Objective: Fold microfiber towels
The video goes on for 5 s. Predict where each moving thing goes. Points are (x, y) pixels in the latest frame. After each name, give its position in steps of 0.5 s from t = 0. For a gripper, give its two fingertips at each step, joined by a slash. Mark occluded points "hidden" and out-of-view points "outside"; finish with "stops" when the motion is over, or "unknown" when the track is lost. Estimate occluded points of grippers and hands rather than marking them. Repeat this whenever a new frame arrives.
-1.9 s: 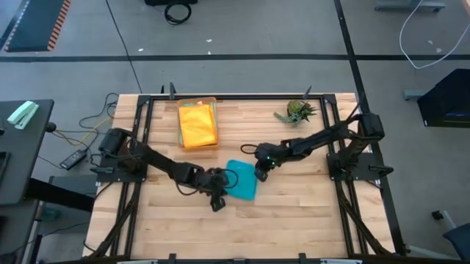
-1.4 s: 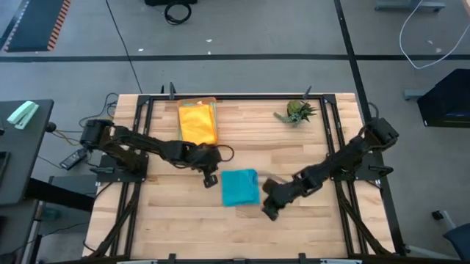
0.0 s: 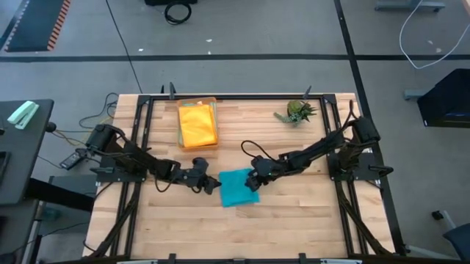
teal microfiber towel: (239, 187) (239, 186) (242, 186) (248, 185) (252, 184) (254, 184) (255, 183) (255, 181) (254, 179) (247, 172) (246, 171)
robot's left gripper: (217, 182)/(221, 185) (218, 182)/(222, 185) (218, 181)/(222, 185) (218, 181)/(222, 184) (226, 181)/(229, 184) (245, 181)/(247, 184) (254, 173)/(255, 174) (263, 170)/(263, 171) (259, 161)/(260, 162) (229, 174)/(230, 175) (224, 172)/(226, 174)
robot's right gripper: (245, 185)/(250, 182) (247, 181)/(247, 181) (253, 179)/(253, 179) (259, 179)/(259, 179) (266, 181)/(266, 181) (267, 177)/(268, 176) (268, 190)/(269, 190) (272, 190)/(273, 190) (273, 183)/(273, 182) (264, 167)/(264, 167) (253, 160)/(254, 159)

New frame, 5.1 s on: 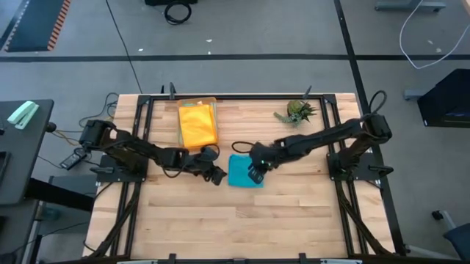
teal microfiber towel: (246, 171) (246, 171) (247, 171) (237, 155) (227, 139) (213, 130) (198, 125) stops
robot's left gripper: (223, 171)/(227, 174) (224, 167)/(232, 171) (231, 168)/(239, 171) (234, 169)/(236, 170) (235, 153)/(235, 153) (201, 126)/(201, 126) (188, 123)/(188, 123) (185, 124)/(188, 125) (174, 116)/(182, 117) (183, 119)/(184, 119) (181, 113)/(182, 113)
robot's right gripper: (254, 167)/(255, 165) (259, 173)/(266, 172) (256, 171)/(262, 170) (252, 167)/(253, 166) (236, 149)/(236, 148) (211, 119)/(211, 119) (204, 124)/(204, 124) (206, 121)/(210, 119) (205, 112)/(210, 109) (206, 133)/(206, 133) (207, 135)/(207, 134)

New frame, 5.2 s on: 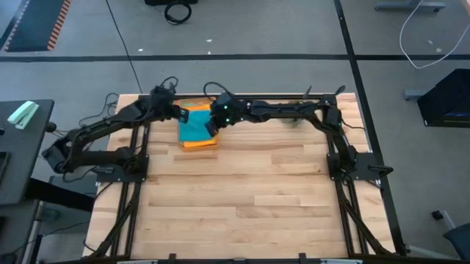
robot's left gripper: (181, 109)/(182, 109) (188, 133)/(188, 133) (191, 132)/(192, 132) (193, 116)/(193, 116) (192, 105)/(193, 105) (195, 102)/(196, 103) (186, 129)/(186, 129) (188, 145)/(188, 145) (187, 149)/(187, 150) stops
robot's right gripper: (206, 125)/(206, 125) (206, 115)/(206, 115) (212, 109)/(213, 109) (206, 121)/(206, 121) (208, 120)/(208, 120) (218, 114)/(218, 114) (246, 132)/(246, 131) (267, 143)/(267, 143) (280, 143)/(280, 143) (285, 146)/(285, 146) (285, 151)/(285, 150)

